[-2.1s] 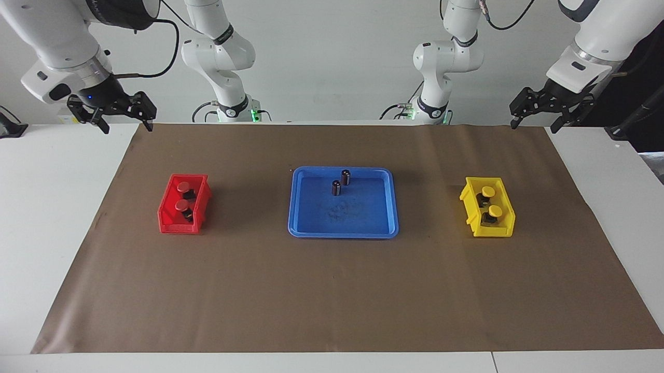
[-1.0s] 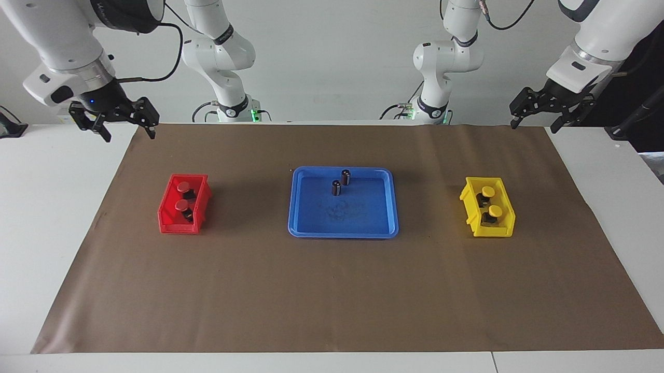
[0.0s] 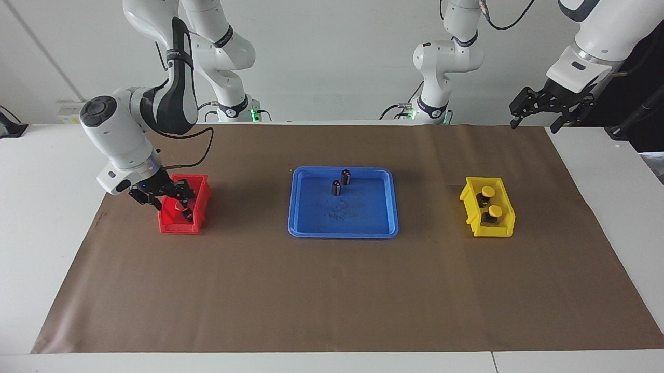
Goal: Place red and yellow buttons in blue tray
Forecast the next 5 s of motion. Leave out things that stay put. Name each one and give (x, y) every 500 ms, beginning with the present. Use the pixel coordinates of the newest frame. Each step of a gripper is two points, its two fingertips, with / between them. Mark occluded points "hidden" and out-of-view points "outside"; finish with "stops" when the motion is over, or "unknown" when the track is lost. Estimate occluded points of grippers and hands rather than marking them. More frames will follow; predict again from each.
red push button: (185, 210) (185, 210) (185, 210) (185, 210) (184, 210) (174, 203) (240, 202) (301, 205) (325, 206) (333, 206) (333, 206)
robot's left gripper: (516, 126)/(553, 130) (511, 122)/(548, 126) (499, 117)/(536, 119) (498, 113)/(535, 116) (500, 117)/(536, 118) (485, 141)/(521, 142) (410, 170)/(443, 167) (398, 176)/(429, 173) (465, 195)/(496, 193) (488, 216)/(512, 215) (490, 217)/(512, 216)
robot's right gripper: (161, 209)/(185, 206) (168, 209)/(190, 207) (169, 208)/(190, 206) (169, 209)/(191, 207) (172, 210)/(190, 208) (161, 203)/(175, 201) (227, 201)/(242, 200) (295, 202)/(309, 202) (325, 203)/(338, 203) (310, 202)/(337, 205) (186, 186)/(221, 185)

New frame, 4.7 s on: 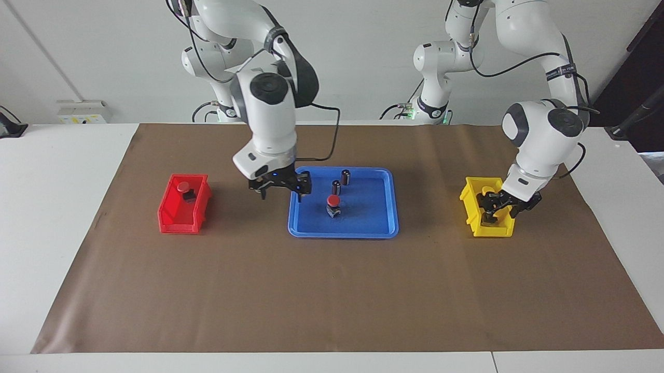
red push button: (186, 191) (186, 191) (186, 191) (186, 191) (184, 190) (182, 190) (209, 194) (277, 197) (301, 202) stops
yellow push button: (492, 214) (492, 214) (492, 214) (488, 198) (423, 201) (359, 205) stops
robot's left gripper: (490, 217)/(512, 217) (488, 215)/(509, 215) (491, 215)/(504, 215) (479, 197)/(493, 196) (369, 195)/(381, 192) (352, 206)/(365, 203) (398, 191)/(429, 186) (491, 190)/(523, 189) (484, 193)/(507, 193) (481, 193)/(501, 193) (480, 196)/(499, 196)
robot's right gripper: (276, 199)/(309, 202) (157, 184)/(191, 180) (166, 192)/(192, 188) (172, 192)/(195, 190) (176, 191)/(196, 189) (176, 190)/(188, 188) (166, 185)/(180, 183) (281, 193)/(294, 192) (295, 202)/(308, 202) (296, 204)/(308, 204) (290, 201)/(312, 201)

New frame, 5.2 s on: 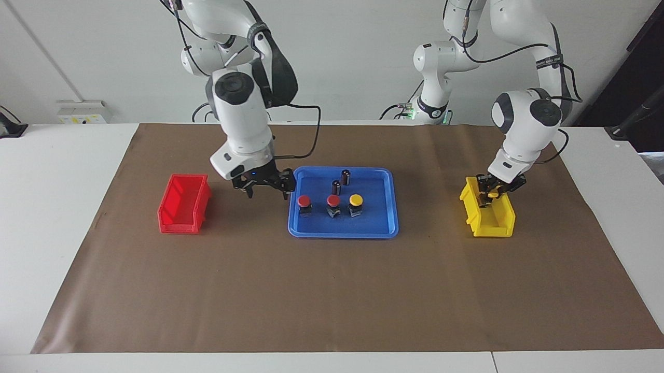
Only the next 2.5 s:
yellow push button: (489, 197) (463, 189) (388, 198) (379, 204) stops
robot's left gripper: (485, 198)/(497, 197) (477, 186)/(490, 185) (382, 199)/(394, 197) (374, 204)/(386, 202) (369, 207)/(394, 202) (417, 186)/(449, 184)
robot's right gripper: (252, 196)/(284, 198) (144, 153)/(181, 154) (97, 135)/(136, 135) (101, 136)/(140, 136) (103, 135)/(142, 135) (118, 136)/(157, 136)

